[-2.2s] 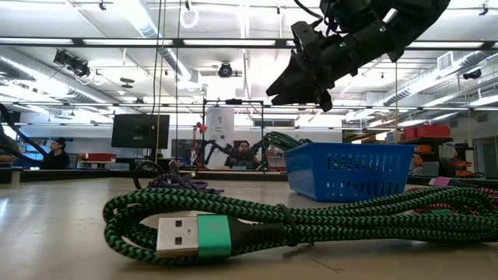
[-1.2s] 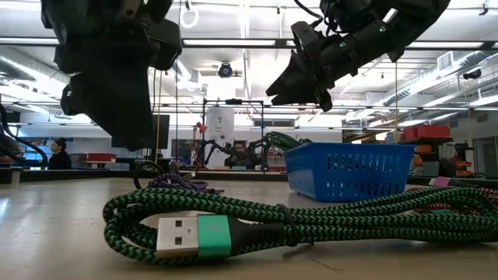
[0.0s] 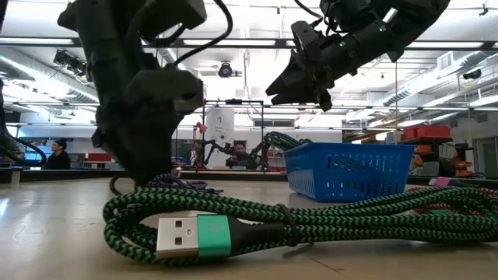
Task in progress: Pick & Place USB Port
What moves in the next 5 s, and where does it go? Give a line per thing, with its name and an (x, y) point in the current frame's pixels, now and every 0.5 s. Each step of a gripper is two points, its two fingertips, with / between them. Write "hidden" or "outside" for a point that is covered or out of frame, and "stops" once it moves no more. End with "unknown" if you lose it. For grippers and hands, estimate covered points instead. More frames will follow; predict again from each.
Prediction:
black coiled cable: (144, 183) (143, 182) (137, 161) hidden hidden hidden hidden hidden hidden hidden hidden
robot's left gripper: (153, 195)/(164, 193) (149, 201)/(150, 201) (152, 196)/(152, 197) outside outside outside outside outside outside (45, 20)/(11, 6) (167, 88)/(148, 97)
robot's right gripper: (267, 94)/(272, 102) (267, 94)/(272, 102) (267, 94)/(272, 102) (268, 96)/(273, 104) (269, 97)/(274, 105) (269, 97)/(274, 105) (269, 98)/(274, 106) (269, 98)/(274, 106) (269, 98)/(274, 106) (268, 90)/(272, 100) (261, 74)/(264, 84)

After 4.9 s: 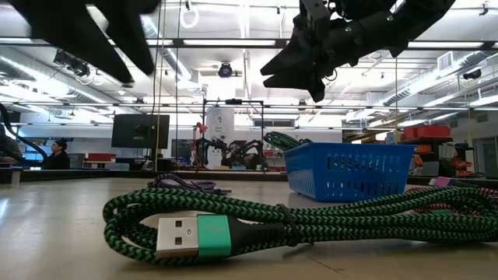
purple braided USB cable: (185, 187) (185, 187) (187, 187) (188, 184) (203, 160) (260, 102) (256, 92) (252, 82) (248, 74) (249, 67) (251, 61)
robot's left gripper: (149, 69)/(127, 76) (173, 149)/(148, 160) (195, 173)/(171, 185) (193, 199)/(177, 206) (194, 160)/(191, 161) (257, 105)/(256, 106) (265, 94)/(264, 95) (245, 92)/(244, 94) (245, 71)/(244, 72) (247, 67)/(247, 69) (258, 61)/(257, 62)
robot's right gripper: (261, 74)/(264, 84) (261, 74)/(264, 84) (262, 75)/(265, 85) (262, 75)/(265, 86) (262, 75)/(265, 86) (262, 76)/(265, 86) (261, 77)/(265, 87) (262, 72)/(264, 84) (263, 59)/(263, 74) (259, 54)/(263, 79) (256, 65)/(258, 84)

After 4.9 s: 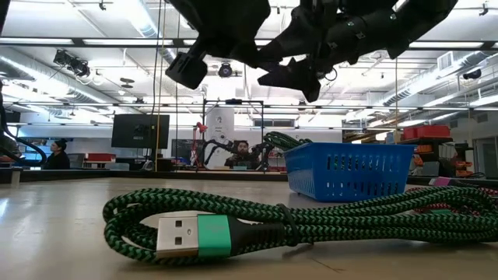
purple braided USB cable: (251, 60) (253, 66) (258, 68) (299, 77) (340, 90) (343, 119) (345, 136) (337, 141) (324, 148) stops
robot's left gripper: (256, 62)/(255, 63) (256, 58)/(253, 64) (235, 21)/(231, 34) (167, 36)/(162, 44) (137, 51)/(133, 57) stops
robot's right gripper: (256, 60)/(259, 83) (256, 71)/(257, 73) (263, 82)/(263, 84) (319, 90)/(319, 91) (353, 95)/(354, 97) (356, 115)/(362, 126) (340, 104)/(347, 119) (333, 137)/(341, 145) (322, 136)/(324, 138) (367, 98)/(367, 101) (492, 85)/(492, 90)

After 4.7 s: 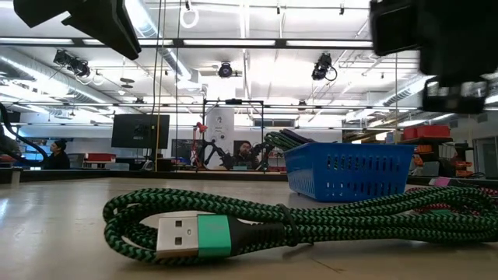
pink braided USB cable: (462, 199) (462, 199) (462, 199) (462, 199) (462, 199) (454, 187) (427, 126) (363, 91) (331, 108) (329, 128) (328, 143)
robot's left gripper: (138, 52)/(136, 57) (142, 52)/(140, 57) (147, 52)/(146, 56) (142, 58)/(141, 61) (144, 58)/(142, 60) (145, 57)/(143, 60) (146, 57)/(144, 59) (147, 56)/(146, 58) (149, 55)/(148, 57) stops
robot's right gripper: (437, 87)/(437, 92) outside outside outside outside outside (460, 142)/(460, 142) (333, 73)/(333, 73) (317, 104)/(317, 104) (319, 119)/(319, 119) (323, 145)/(323, 145)

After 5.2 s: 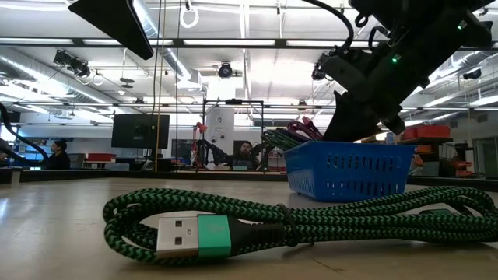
green braided USB cable: (302, 225) (302, 225) (302, 225) (301, 225) (299, 226) (281, 229) (283, 228) (330, 199) (261, 2) hidden hidden
robot's left gripper: (151, 54)/(150, 56) (154, 53)/(153, 55) (191, 37)/(189, 29) (252, 187)/(251, 190) (272, 196)/(271, 192) (255, 208)/(252, 191) (238, 249)/(228, 256) (269, 224)/(270, 225) outside outside outside
robot's right gripper: (323, 149)/(325, 150) (314, 141)/(326, 146) (310, 102)/(319, 111) (312, 71)/(317, 82) (312, 71)/(317, 82) (312, 71)/(317, 82) (312, 72)/(318, 82) (312, 72)/(317, 82) (312, 71)/(317, 82) (305, 53)/(310, 66) outside

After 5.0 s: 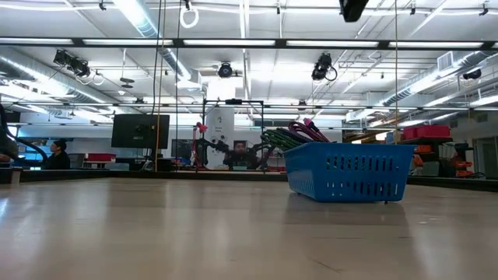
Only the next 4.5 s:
green braided USB cable: hidden hidden hidden hidden (307, 22) (358, 68) (380, 109) (374, 119) (360, 133) (345, 150)
robot's right gripper: outside outside outside outside outside (360, 59)/(361, 60) (373, 101)/(373, 102) (371, 106)/(371, 107) (353, 119)/(354, 123) (348, 112)/(351, 125)

